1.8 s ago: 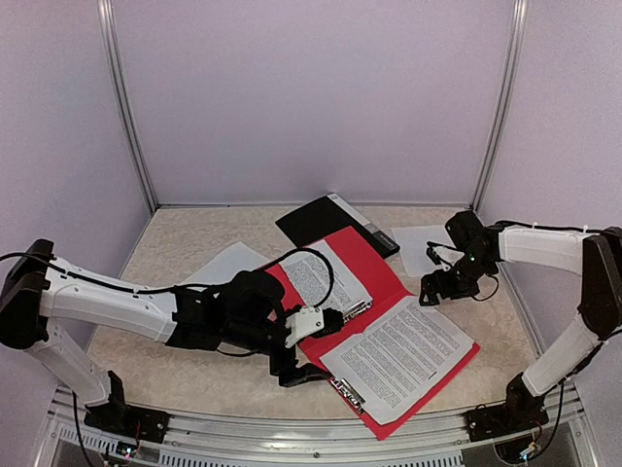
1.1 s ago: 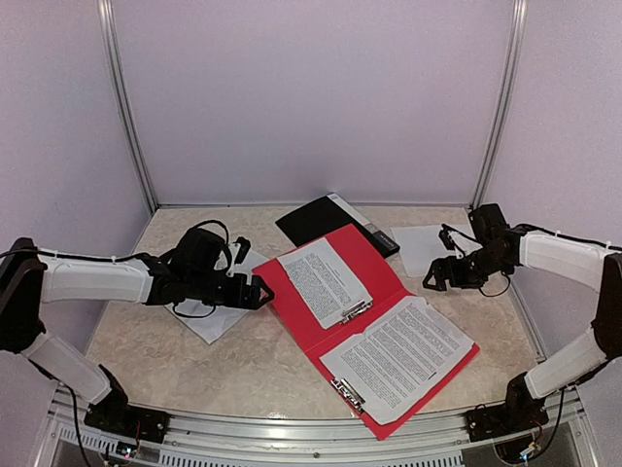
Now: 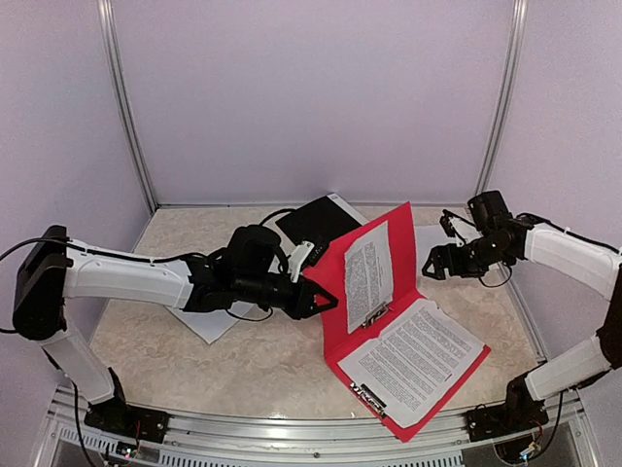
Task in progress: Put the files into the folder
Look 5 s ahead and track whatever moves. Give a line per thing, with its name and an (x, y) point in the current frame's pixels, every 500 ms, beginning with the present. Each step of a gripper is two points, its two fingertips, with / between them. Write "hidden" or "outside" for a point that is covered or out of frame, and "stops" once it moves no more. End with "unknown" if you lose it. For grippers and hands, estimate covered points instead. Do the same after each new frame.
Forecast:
red folder: (389, 316) (421, 340) (434, 344) (432, 350) (430, 352) (428, 353) (421, 352) (415, 352) (415, 352) (411, 350) (352, 327)
left gripper: (332, 306)/(338, 301) (369, 380)/(379, 374) (358, 417)/(372, 413) (333, 368)/(350, 363) (347, 350)/(369, 345) (362, 334)/(388, 328) (364, 337)/(387, 331) (367, 335)/(387, 327) (371, 333)/(385, 328) (371, 330)/(378, 328) (312, 306)/(318, 303)
right gripper: (423, 272)/(442, 279) (448, 206)/(462, 217) (452, 216)/(466, 226) (438, 286)/(452, 288) (437, 298)/(458, 296) (436, 309)/(463, 303) (422, 305)/(449, 301) (404, 295)/(424, 295) (399, 292)/(418, 294) (396, 287)/(414, 291) (396, 275)/(416, 281)

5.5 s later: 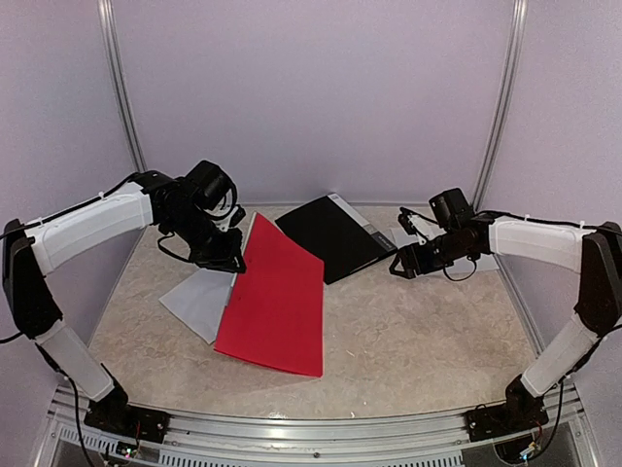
red folder: (273, 301) (202, 272) (180, 277) (178, 283) (183, 282) stops
white paper sheet: (224, 289) (224, 289) (232, 286) (241, 283) (250, 278) stops
left gripper: (240, 272)/(246, 269) (168, 251)/(174, 246) (143, 252)/(149, 248) (134, 249)/(149, 245) (129, 237)/(160, 233) (164, 234)/(199, 225) (194, 238)/(229, 229) (204, 242)/(240, 235) (205, 244)/(241, 236) (205, 245)/(242, 238) (208, 248)/(245, 241)
right gripper: (391, 270)/(410, 278) (358, 259)/(370, 270) (288, 263)/(302, 274) (268, 267)/(283, 279) (293, 267)/(306, 281) (346, 267)/(353, 280) (360, 256)/(368, 269) (349, 264)/(364, 274) (343, 276)/(363, 283) stops

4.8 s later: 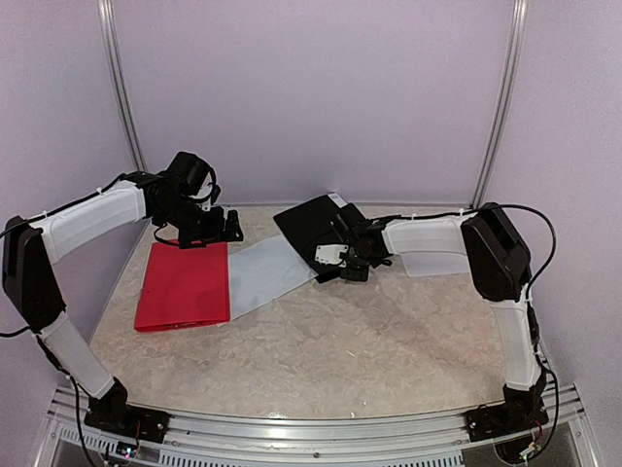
black folder: (332, 236) (331, 236) (342, 243) (369, 264) (386, 276) (380, 278) (392, 275) stops
left gripper: (206, 246)/(243, 239) (211, 250)/(248, 244) (216, 252)/(252, 246) (231, 255)/(264, 253) (242, 255)/(272, 255) (245, 255)/(274, 255) (312, 261)/(335, 258) (323, 274)/(343, 270) (316, 294)/(334, 292) (311, 301)/(336, 288) (325, 288)/(337, 283)
right gripper: (339, 276)/(362, 280) (342, 272)/(363, 275) (363, 257)/(381, 270) (411, 283)/(420, 291) (439, 295)/(444, 302) (432, 292)/(437, 299) (459, 278)/(463, 284) (475, 283)/(479, 289) (480, 288)/(485, 294) (478, 290)/(483, 296) (479, 293)/(484, 299)

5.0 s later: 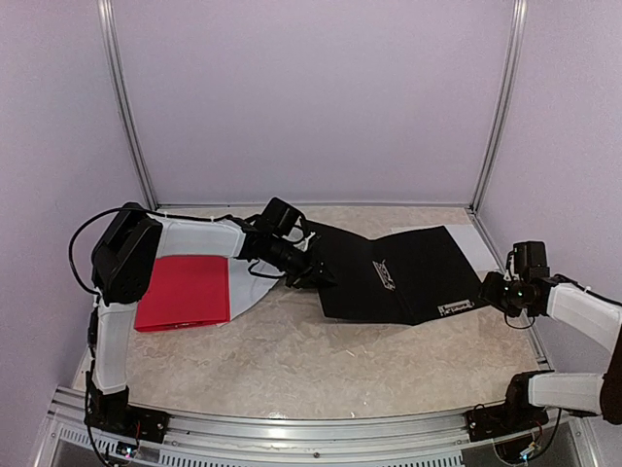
black folder: (397, 275) (384, 291) (365, 313) (354, 326) (351, 325) (348, 323) (336, 323) stops
left gripper: (327, 287)/(337, 283) (316, 300)/(324, 297) (286, 328)/(295, 325) (266, 349)/(274, 344) (262, 354)/(272, 349) (254, 352)/(268, 346) (243, 325)/(265, 314) (287, 311)/(301, 304) (299, 313)/(309, 307) (302, 314)/(311, 309) (307, 321)/(315, 317)
right gripper: (479, 293)/(484, 300) (445, 283)/(454, 296) (381, 298)/(392, 316) (334, 326)/(346, 344) (336, 335)/(348, 350) (337, 337)/(349, 353) (338, 341)/(350, 355) stops

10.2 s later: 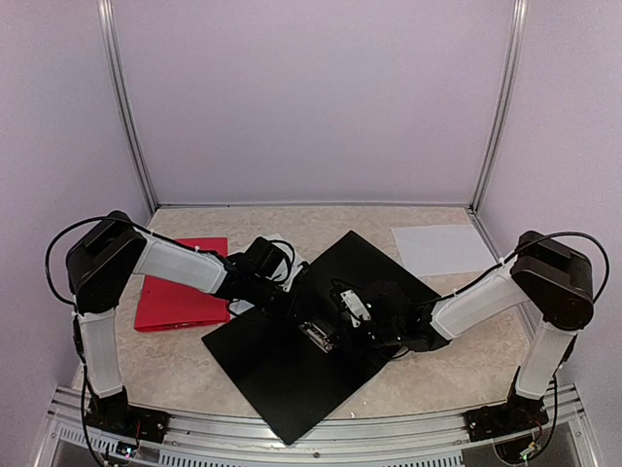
black folder: (323, 325) (318, 326) (315, 326) (315, 327) stops
left gripper: (294, 322)/(302, 317) (291, 322)/(299, 317) (288, 323)/(296, 318) (287, 324)/(294, 319) (286, 325)/(294, 320) (283, 327)/(291, 322) (282, 328)/(290, 323) (285, 326)/(293, 321) (289, 323)/(297, 318) (289, 323)/(297, 318) (284, 324)/(292, 319)

